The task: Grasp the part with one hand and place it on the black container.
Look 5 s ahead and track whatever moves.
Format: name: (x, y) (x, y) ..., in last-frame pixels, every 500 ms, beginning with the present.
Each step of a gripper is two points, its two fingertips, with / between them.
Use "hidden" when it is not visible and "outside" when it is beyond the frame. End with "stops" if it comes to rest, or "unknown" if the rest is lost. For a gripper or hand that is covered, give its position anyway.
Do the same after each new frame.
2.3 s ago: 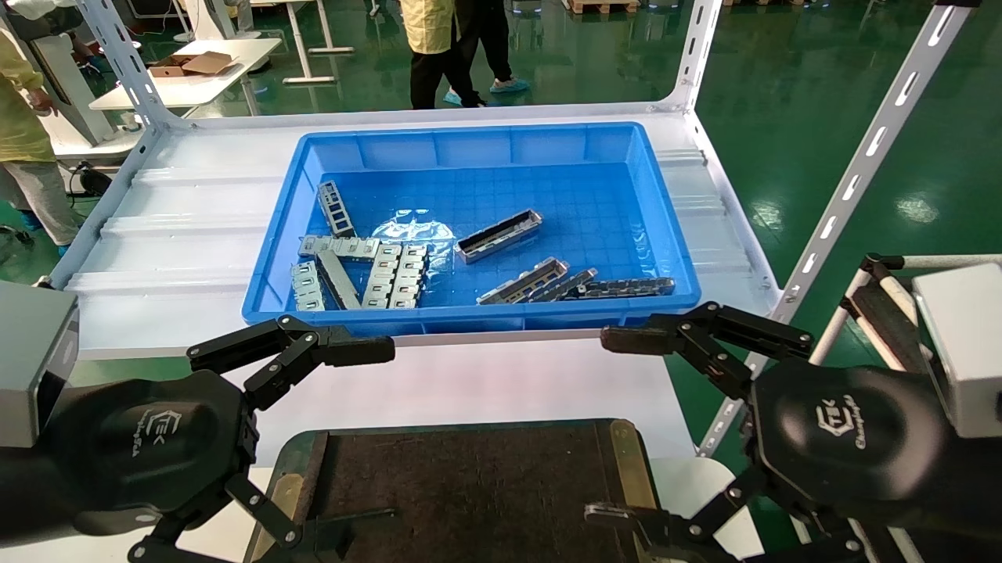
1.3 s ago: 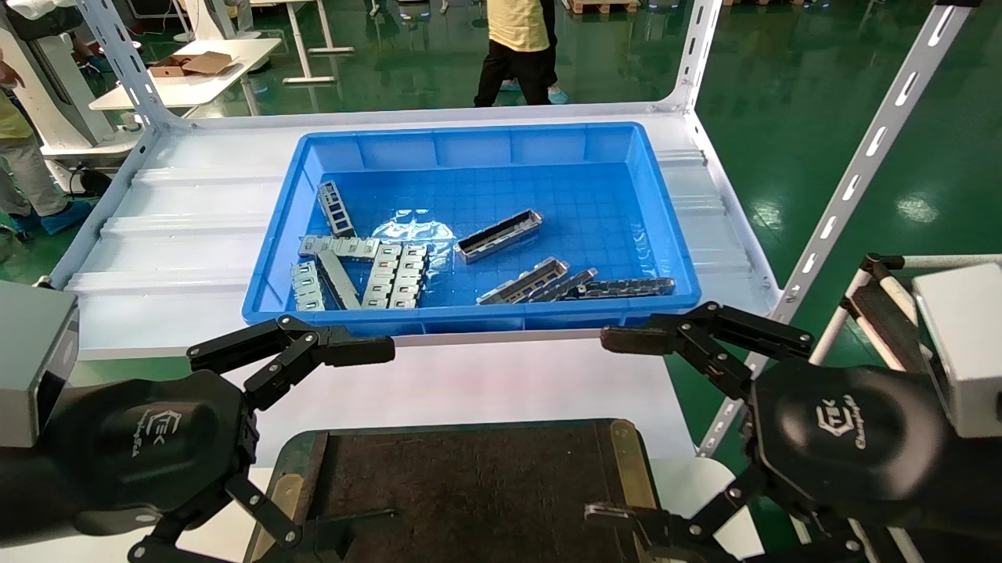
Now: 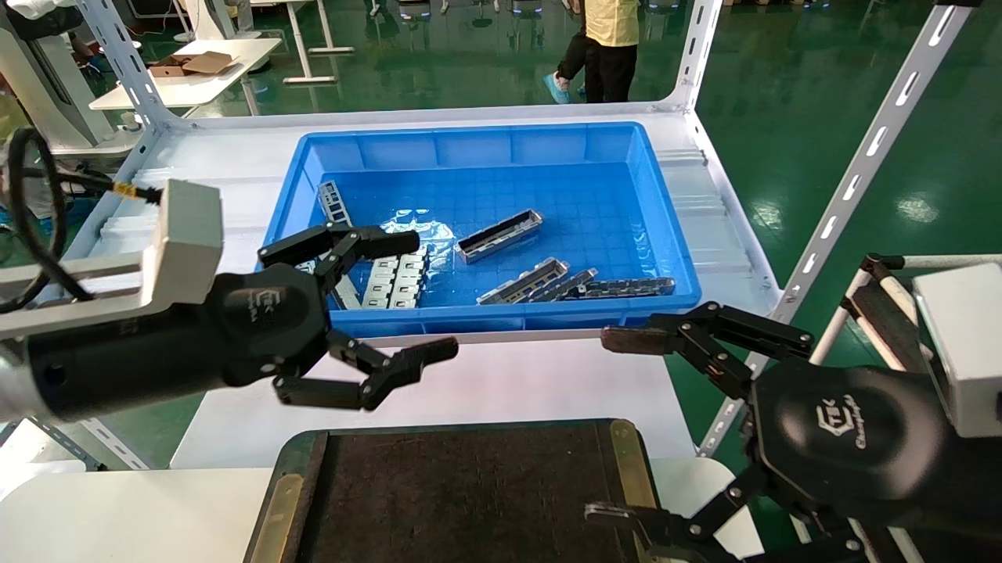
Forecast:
slotted metal bracket: (499, 235) (499, 235) (499, 235) (499, 235) (499, 235) (499, 235) (499, 234) (498, 216) (510, 197) (542, 214) (571, 287)
robot's left gripper: (440, 340)/(412, 253) (490, 262)/(452, 202) (510, 228)/(470, 182) (509, 243)/(469, 203) (508, 256)/(468, 218) (504, 259)/(465, 225) (498, 257)/(470, 233) (492, 238)/(479, 227) (501, 202)/(491, 193) (527, 216)/(517, 205) (546, 304)/(538, 289)
robot's right gripper: (601, 515)/(601, 336) (601, 515)/(601, 336) (601, 515)/(601, 336) (601, 515)/(601, 336) (601, 515)/(601, 336) (596, 507)/(597, 340) (579, 477)/(582, 360) (567, 435)/(569, 392) (566, 418)/(566, 408) stops

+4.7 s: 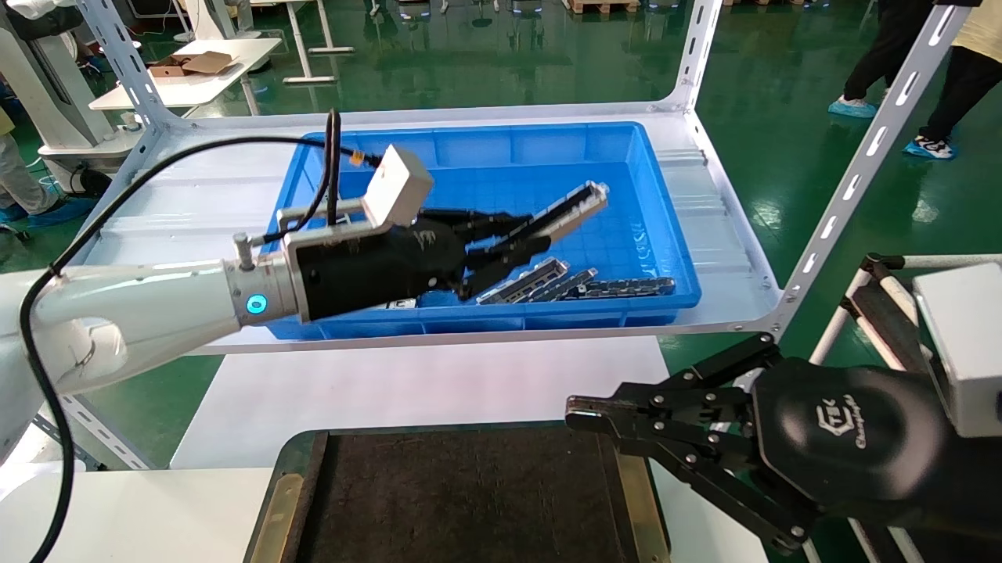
slotted metal bracket: (554, 221) (582, 331) (572, 447) (546, 463) (531, 460) (520, 459) (509, 458) (509, 461) (512, 464) stops
robot's left gripper: (534, 245)/(525, 232) (555, 352)/(547, 336) (562, 470)/(553, 454) (543, 479)/(532, 470) (531, 467)/(519, 463) (521, 465)/(508, 463) (512, 467)/(499, 467) (508, 475)/(495, 475) (511, 480)/(498, 480) (517, 476)/(496, 476) (527, 454)/(489, 449)
robot's right gripper: (566, 417)/(566, 408) (566, 417)/(566, 408) (566, 417)/(566, 408) (566, 417)/(566, 408) (566, 417)/(566, 408) (566, 417)/(566, 408) (566, 417)/(566, 408) (566, 417)/(566, 408) (566, 418)/(566, 408) (567, 437)/(569, 390) (580, 478)/(582, 359)

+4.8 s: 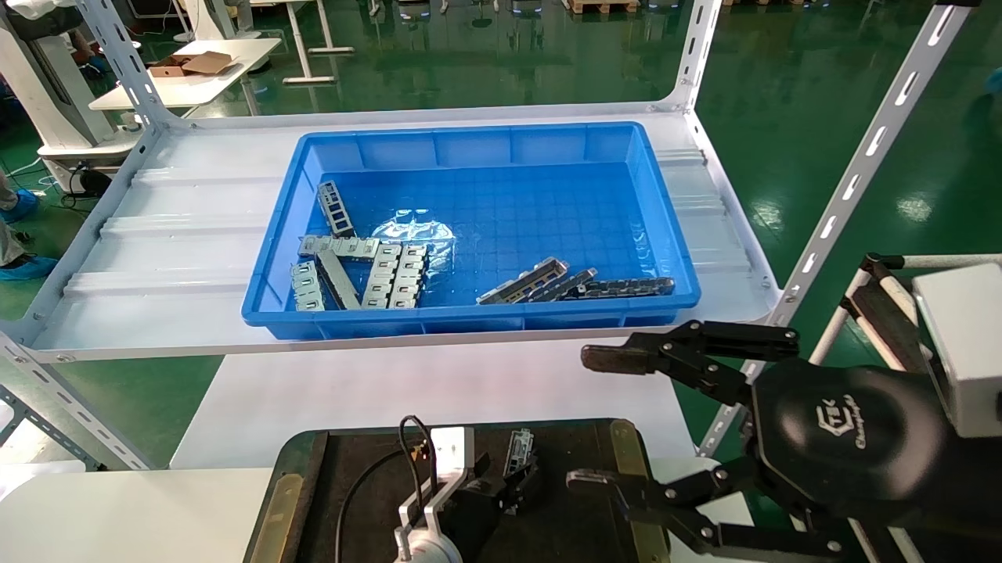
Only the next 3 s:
robot's left gripper: (523, 462)/(492, 460) (526, 462)/(482, 449) (506, 478)/(462, 448) (487, 495)/(450, 451) (466, 512)/(431, 459) (484, 526)/(449, 471) unknown
robot's right gripper: (573, 461)/(576, 371) (591, 500)/(592, 345) (600, 514)/(600, 337) stops

